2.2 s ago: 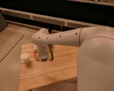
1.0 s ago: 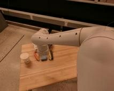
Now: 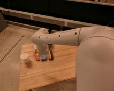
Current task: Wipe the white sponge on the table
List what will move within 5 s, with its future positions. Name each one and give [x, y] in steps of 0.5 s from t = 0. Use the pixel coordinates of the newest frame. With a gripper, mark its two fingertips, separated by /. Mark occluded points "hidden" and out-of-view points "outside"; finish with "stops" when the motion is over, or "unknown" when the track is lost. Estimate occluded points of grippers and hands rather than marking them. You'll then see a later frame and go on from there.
blue-gray sponge: [44, 56] [44, 56] [44, 56] [44, 56] [44, 56] [44, 56] [44, 56] [44, 56] [44, 56] [41, 56] [38, 58]
red toy sausage: [36, 56] [36, 56] [36, 56] [36, 56] [36, 56] [36, 56] [36, 56] [36, 56] [36, 56] [35, 57] [34, 57]
robot's right gripper: [40, 60]/[51, 59] [37, 50]/[48, 49] [35, 47]/[46, 45] [36, 48]/[46, 46] [35, 51]/[44, 49] [35, 52]/[44, 51] [36, 54]/[45, 53] [37, 56]/[46, 55] [40, 56]/[48, 56] [41, 53]/[42, 53] [38, 56]/[39, 56]

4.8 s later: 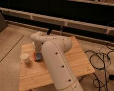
blue-gray sponge: [39, 57] [38, 59] [41, 59] [42, 60] [41, 59] [46, 56] hidden hidden hidden [35, 61] [41, 63]
red toy sausage: [35, 57] [33, 58] [33, 57] [33, 57] [33, 57] [33, 57] [33, 57] [33, 57] [31, 58] [30, 59] [30, 59]
robot's right gripper: [39, 55]/[39, 55] [37, 57]/[38, 57] [42, 57]/[42, 57] [41, 59]/[42, 59] [42, 58]/[42, 58] [48, 54]/[49, 54] [48, 54]/[49, 54] [42, 53]/[43, 52] [36, 55]/[37, 55] [35, 58]/[36, 57] [42, 60]/[43, 59]

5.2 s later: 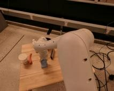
blue-gray sponge: [44, 64] [47, 62] [46, 58] [45, 56] hidden hidden [37, 62] [42, 63] [44, 61] hidden hidden
robot's right gripper: [45, 60]/[46, 60] [48, 59]/[49, 59] [46, 56]/[47, 56] [43, 53]/[44, 53] [38, 54]/[38, 54] [34, 57]/[35, 57] [38, 60]/[39, 60] [45, 60]/[45, 60] [48, 59]/[49, 58] [48, 54]/[48, 53] [43, 53]/[44, 52]

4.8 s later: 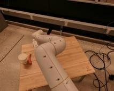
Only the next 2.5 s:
robot's right gripper: [45, 53]/[46, 53] [39, 53]/[40, 53] [36, 55]/[36, 55] [35, 57]/[36, 57] [38, 59]/[39, 58] [44, 59]/[45, 59]

